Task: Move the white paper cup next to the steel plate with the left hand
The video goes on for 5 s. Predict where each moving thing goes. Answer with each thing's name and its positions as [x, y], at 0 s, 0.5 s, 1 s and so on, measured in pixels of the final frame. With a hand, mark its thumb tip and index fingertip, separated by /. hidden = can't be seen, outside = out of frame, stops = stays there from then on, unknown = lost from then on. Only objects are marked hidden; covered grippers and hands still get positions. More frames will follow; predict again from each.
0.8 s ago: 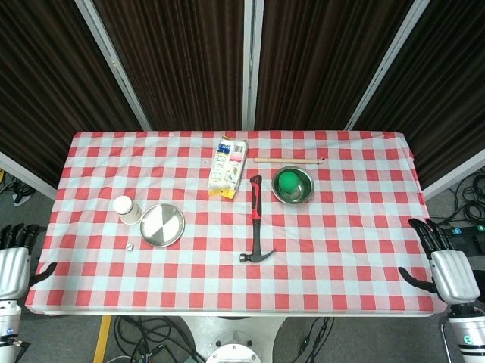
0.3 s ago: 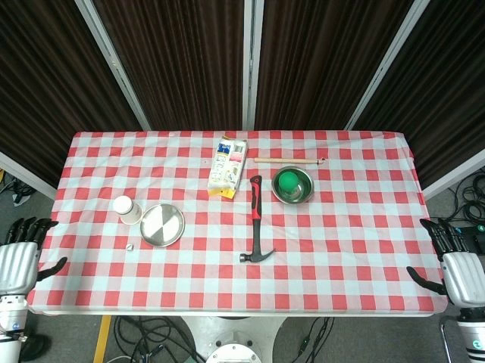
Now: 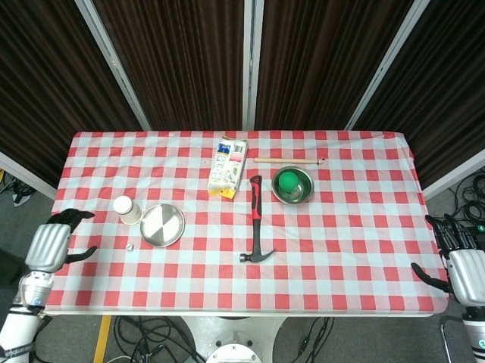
white paper cup: [127, 210] [127, 210] [127, 210] [127, 210] [127, 210] [127, 210] [127, 210] [127, 210] [127, 211] [132, 210] [142, 203]
round steel plate: [162, 225] [162, 225] [162, 225] [162, 225] [162, 225] [162, 225] [162, 225] [162, 225] [162, 225] [165, 226] [176, 228]
small white die: [130, 247] [130, 247] [130, 247] [132, 246] [150, 236] [159, 222] [161, 219] [161, 219] [161, 219] [164, 219] [174, 223]
left robot hand: [96, 247]/[94, 215] [128, 251]/[129, 232] [131, 253]/[133, 241] [133, 250]/[135, 241] [150, 240]/[153, 231] [149, 233]/[152, 214] [136, 225]/[132, 201] [127, 220]/[118, 192] [133, 217]/[126, 194] [135, 214]/[130, 195] [145, 207]/[142, 189]

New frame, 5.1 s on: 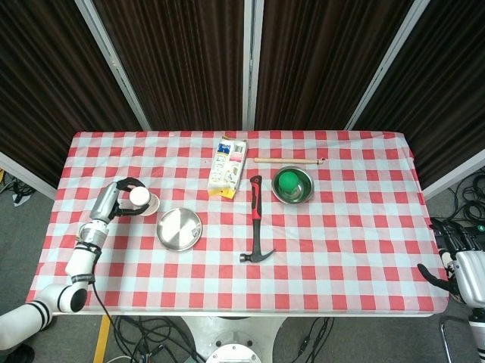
white paper cup: [145, 201] [168, 214] [172, 219] [173, 222] [170, 222] [163, 216] [158, 212] [157, 213] [156, 213] [151, 208] [147, 195]
round steel plate: [179, 229] [179, 229] [177, 227] [175, 226] [171, 224] [166, 220] [164, 219] [161, 217] [159, 216] stops
small white die: [176, 224] hidden hidden hidden hidden hidden hidden hidden hidden hidden [154, 212]
left robot hand: [148, 206]/[145, 187] [170, 220]/[170, 200] [176, 224]/[174, 205] [180, 231]/[180, 211] [177, 231]/[177, 210] [168, 223]/[166, 203] [162, 217]/[159, 198] [163, 219]/[160, 200] [164, 220]/[161, 201] [155, 213]/[152, 195] [151, 200]/[146, 181]
right robot hand: [418, 265]/[430, 219] [418, 266]/[429, 219] [416, 266]/[428, 219] [416, 266]/[427, 220] [416, 267]/[426, 221] [414, 267]/[425, 221] [413, 267]/[423, 221] [412, 268]/[422, 222] stops

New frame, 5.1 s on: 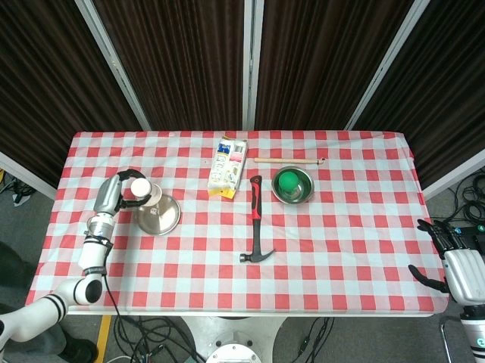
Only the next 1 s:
white paper cup: [147, 192] [146, 181] [146, 181]
left robot hand: [150, 197]/[145, 178] [148, 184]/[141, 162] [97, 193]/[80, 154]

